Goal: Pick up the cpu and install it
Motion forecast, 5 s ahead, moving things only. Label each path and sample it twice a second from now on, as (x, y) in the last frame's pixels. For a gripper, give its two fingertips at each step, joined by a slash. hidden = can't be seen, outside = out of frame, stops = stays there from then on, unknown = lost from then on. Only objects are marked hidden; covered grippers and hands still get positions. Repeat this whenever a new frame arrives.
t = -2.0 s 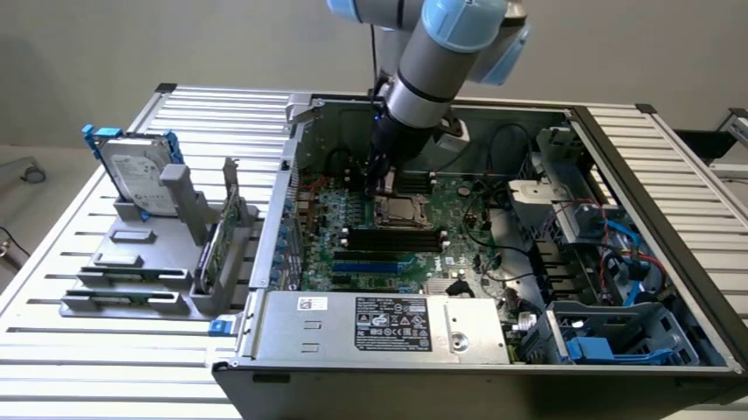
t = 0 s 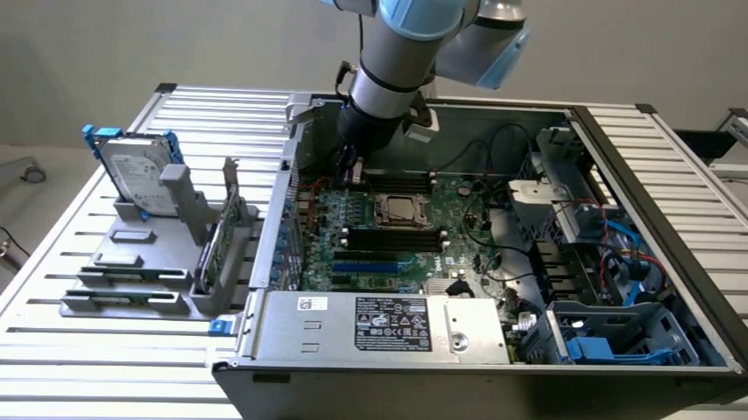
gripper: (339, 187)/(339, 187) (339, 187)/(339, 187) (339, 187)/(339, 186) (338, 184)/(338, 183) (339, 182)/(339, 182) (341, 180)/(341, 180) (343, 179)/(343, 178) (345, 177)/(345, 176) (347, 175)/(348, 174) (350, 173)/(350, 173) (353, 171)/(353, 171)

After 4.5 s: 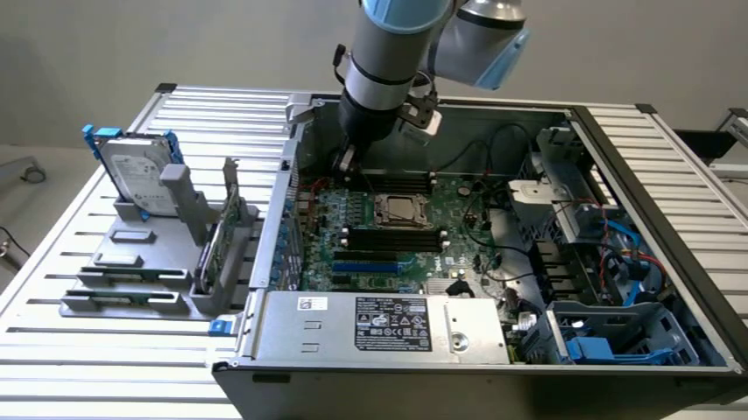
metal CPU socket lever: (369, 184) (371, 183) (372, 183) (373, 182) (374, 181) (376, 180) (381, 180) (390, 182) stops
gripper: (350, 173)/(350, 173) (353, 171)/(353, 171) (357, 170)/(358, 169) (361, 169)/(361, 168) (365, 169)/(365, 168) (369, 169)/(369, 168) (372, 169)/(372, 168) (373, 169)/(373, 169) (374, 174)/(374, 173) stops

